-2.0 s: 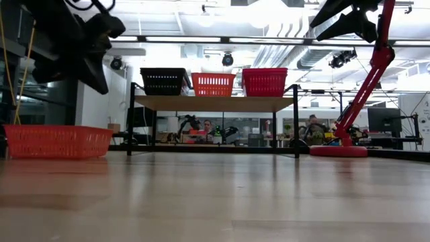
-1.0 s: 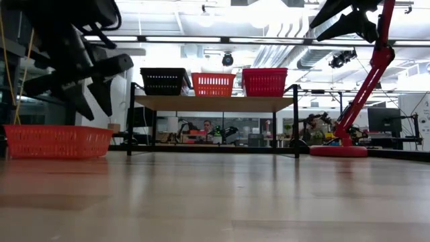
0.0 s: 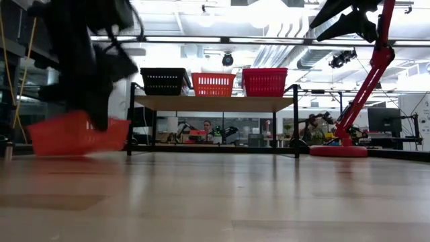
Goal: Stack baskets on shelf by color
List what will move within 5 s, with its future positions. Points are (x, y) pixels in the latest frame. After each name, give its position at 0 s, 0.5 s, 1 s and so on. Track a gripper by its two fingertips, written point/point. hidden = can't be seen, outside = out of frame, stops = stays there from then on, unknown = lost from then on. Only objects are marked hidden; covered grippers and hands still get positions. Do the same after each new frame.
orange plastic basket: (79, 134) (128, 34) (202, 16) (213, 51) (215, 62) (214, 66) (213, 70) (213, 75) (213, 80) stops
robot's left gripper: (101, 134)/(102, 134) outside (197, 5)/(197, 5) (212, 52)/(212, 52) (208, 58)/(208, 58) (210, 63)/(210, 63) (209, 55)/(209, 55) outside outside outside outside
robot's right gripper: (310, 28)/(316, 39) (310, 27)/(316, 39) (310, 28)/(316, 39) (309, 28)/(316, 39) (309, 28)/(316, 39) (310, 28)/(316, 39) (310, 28)/(316, 39) (310, 27)/(316, 38) (311, 25)/(316, 37) (312, 24)/(318, 37) (320, 33)/(325, 45)

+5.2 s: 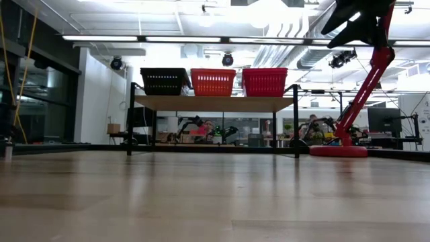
orange plastic basket: hidden hidden (60, 84) (192, 9) (212, 41) (212, 54) (213, 63) (214, 68) stops
robot's left gripper: outside outside (101, 53)/(101, 53) outside (221, 38)/(221, 38) (220, 52)/(220, 52) (222, 56)/(222, 56) (226, 39)/(229, 40) (238, 27)/(243, 26) (249, 37)/(249, 37) (229, 36)/(229, 36)

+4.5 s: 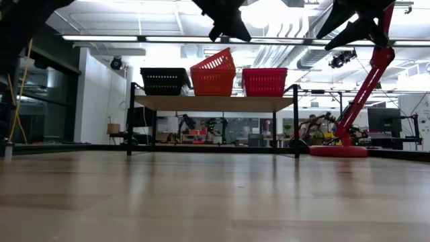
orange plastic basket: (214, 68) (214, 68) (214, 68) (212, 79) stops
robot's left gripper: (249, 37)/(249, 37) (229, 36)/(229, 36) (229, 51)/(229, 51) (227, 62)/(227, 62) (220, 20)/(220, 20) outside outside (128, 16)/(128, 16) (115, 30)/(115, 30) (115, 38)/(115, 38) (115, 38)/(115, 38)
robot's right gripper: (316, 39)/(324, 48) (316, 39)/(324, 48) (315, 37)/(323, 47) (313, 34)/(321, 44) (311, 32)/(320, 42) (308, 25)/(313, 35) (303, 10)/(307, 23) outside/(301, 8) outside/(302, 9) outside/(329, 4) (335, 5)/(335, 5)

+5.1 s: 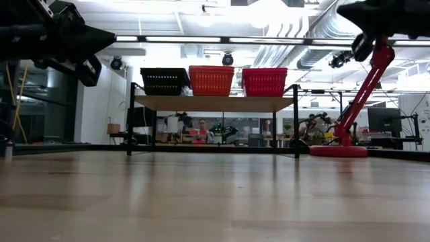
robot's left gripper: (115, 38)/(115, 38) (115, 38)/(115, 38) (115, 39)/(115, 39) (108, 29)/(108, 29) (98, 45)/(98, 45) (91, 39)/(91, 38) (93, 41)/(93, 41) stops
robot's right gripper: (337, 7)/(337, 7) (338, 46)/(338, 46) (338, 56)/(338, 56) stops

